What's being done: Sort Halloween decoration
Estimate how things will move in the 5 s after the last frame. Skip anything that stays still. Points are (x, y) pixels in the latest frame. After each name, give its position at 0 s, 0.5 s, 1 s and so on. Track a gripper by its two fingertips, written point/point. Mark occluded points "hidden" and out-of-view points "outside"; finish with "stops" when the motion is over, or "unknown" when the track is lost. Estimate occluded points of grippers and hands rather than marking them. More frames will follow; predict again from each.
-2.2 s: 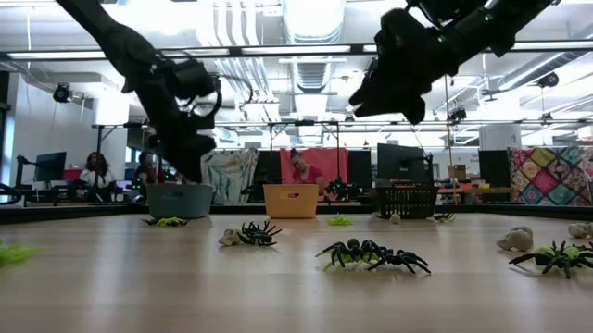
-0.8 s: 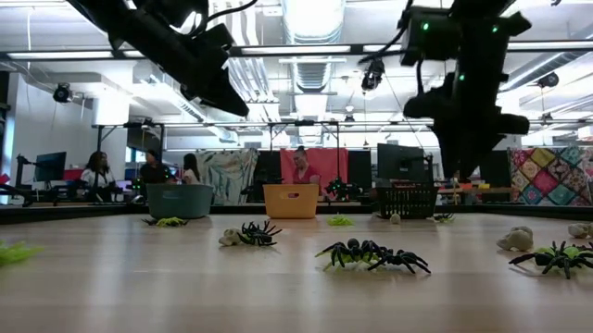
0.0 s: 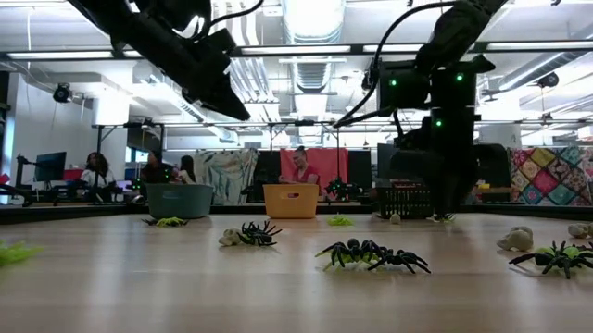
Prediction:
black toy spider: (442, 217) (439, 217) (432, 219) (428, 220) (425, 220) stops
robot's left gripper: (245, 118)/(248, 118) (246, 124)/(249, 124) (247, 122)/(251, 122) (248, 122)/(251, 121) (249, 120)/(252, 120) (249, 119)/(253, 119) (263, 99)/(264, 96) (310, 94)/(310, 94) (371, 150)/(371, 150) (409, 191)/(409, 191) (416, 224)/(416, 224)
robot's right gripper: (443, 217)/(454, 213) (439, 220)/(450, 217) (432, 218)/(436, 217) (428, 207)/(428, 207) (426, 204)/(426, 204) (418, 227)/(418, 227) (422, 188)/(422, 189) (465, 199)/(465, 199) (450, 205)/(450, 205) (449, 205)/(449, 205) (442, 203)/(447, 208)

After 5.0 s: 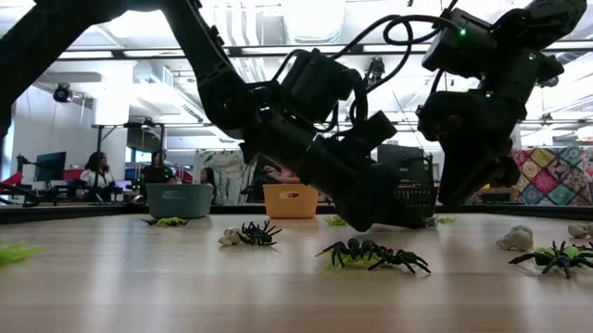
black toy spider: (423, 223) (429, 223) (429, 223) (428, 224) (428, 224) (428, 225) (428, 225) (429, 224) (431, 224) (433, 224) (436, 224)
robot's left gripper: (416, 224)/(416, 224) (414, 226)/(414, 226) (413, 226)/(413, 226) (413, 227)/(413, 227) (412, 227)/(412, 227) (376, 201)/(376, 201) (418, 194)/(418, 194) (414, 226)/(414, 226) (408, 225)/(408, 225) (419, 224)/(419, 224) (428, 217)/(428, 217)
robot's right gripper: (444, 204)/(448, 208) (438, 207)/(450, 216) (432, 216)/(444, 227) (432, 232)/(440, 238) (433, 229)/(434, 229) (432, 205)/(432, 205) (455, 213)/(456, 215) (447, 211)/(456, 219) (444, 217)/(456, 226) (449, 215)/(461, 225) (457, 218)/(468, 228)

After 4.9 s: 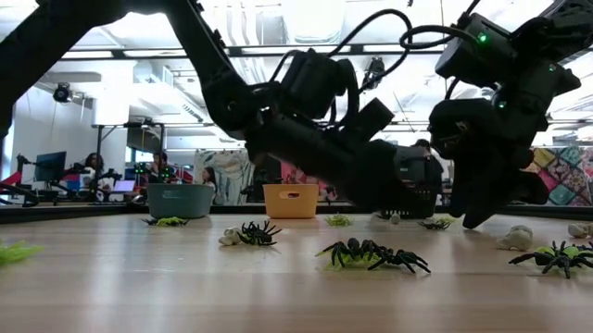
black toy spider: (435, 225) (441, 222) (439, 222) (431, 217) (423, 213) (385, 178) (339, 135) (308, 138) (286, 171) hidden hidden
robot's left gripper: (427, 208)/(427, 208) (428, 235)/(428, 235) (425, 239)/(425, 239) (423, 238)/(423, 238) (400, 225)/(400, 225) (327, 147)/(327, 147) (250, 89)/(250, 89) (225, 86)/(225, 86) (216, 101)/(216, 101) (211, 110)/(211, 110) (167, 166)/(164, 166)
robot's right gripper: (457, 218)/(469, 228) (447, 215)/(458, 225) (436, 229)/(446, 237) (439, 229)/(439, 229) (434, 217)/(434, 217) (377, 159)/(377, 159) (334, 111)/(334, 111) (300, 139)/(300, 139) (287, 167)/(288, 167) (286, 166)/(291, 167) (296, 137)/(299, 139)

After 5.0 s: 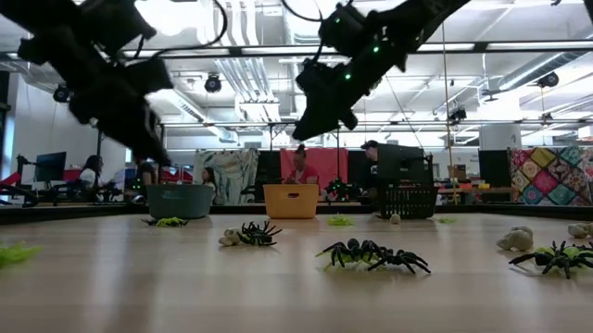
black toy spider: (155, 222) (155, 222) (155, 222) (155, 222) (183, 185) (210, 148) (260, 128) (297, 144) (298, 176) hidden hidden
robot's left gripper: (167, 166)/(164, 166) (152, 196)/(146, 198) (153, 212)/(148, 216) (155, 224)/(152, 228) (153, 224)/(153, 224) (179, 185)/(179, 185) (275, 88)/(275, 88) (296, 150)/(296, 150) (296, 172)/(297, 173) (289, 171)/(293, 173) (282, 141)/(286, 141)
robot's right gripper: (296, 137)/(299, 139) (323, 120)/(326, 123) (330, 121)/(334, 124) (331, 123)/(335, 126) (331, 122)/(334, 125) (333, 115)/(335, 119) (340, 89)/(342, 94) (343, 87)/(345, 92) (345, 90)/(346, 95) (348, 95)/(350, 100) (354, 128)/(358, 133)

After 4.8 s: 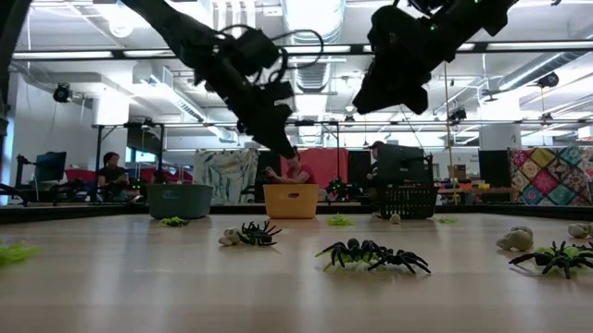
small toy skull: (395, 218) (395, 218) (395, 218) (395, 218) (382, 208) (361, 190) (339, 173) (297, 164) (242, 161) (186, 158) hidden
robot's left gripper: (287, 155)/(290, 156) (279, 106)/(282, 104) (260, 97)/(263, 94) (261, 98)/(263, 95) (261, 98)/(263, 95) (261, 98)/(263, 95) (261, 98)/(263, 95) (242, 48)/(244, 44) (226, 30)/(227, 25) (217, 27)/(218, 22) (217, 31)/(217, 25)
robot's right gripper: (355, 108)/(358, 114) (368, 162)/(373, 165) (392, 202)/(396, 201) (395, 215)/(400, 213) (392, 221)/(397, 219) (394, 225)/(395, 225) (372, 190)/(372, 190) (270, 140)/(270, 140) (219, 143)/(219, 143) (190, 157)/(190, 158) (188, 165)/(194, 166)

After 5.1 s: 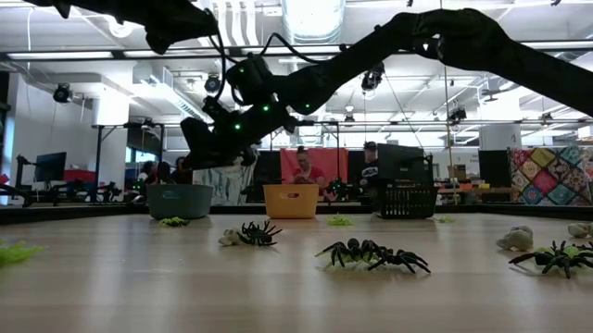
green toy spider: (173, 221) (173, 221) (173, 221) (173, 221) (173, 221) (173, 221) (173, 221) (173, 221) (174, 221) (178, 216) (199, 181)
robot's left gripper: (217, 31)/(217, 26) (208, 57)/(209, 51) (198, 83)/(197, 76) (153, 160)/(155, 156) (162, 191)/(165, 191) (151, 208)/(148, 217) (162, 205)/(159, 216) (166, 218)/(165, 227) (165, 220)/(165, 223) (168, 217)/(168, 217) (187, 181)/(187, 181)
robot's right gripper: (187, 165)/(195, 166) (219, 176)/(226, 176) (258, 151)/(262, 152) (310, 101)/(311, 107) (316, 99)/(317, 106) (316, 101)/(317, 108) (315, 100)/(316, 107) (318, 110)/(319, 117) (317, 111)/(318, 117) (317, 111)/(318, 117) (312, 108)/(312, 114)

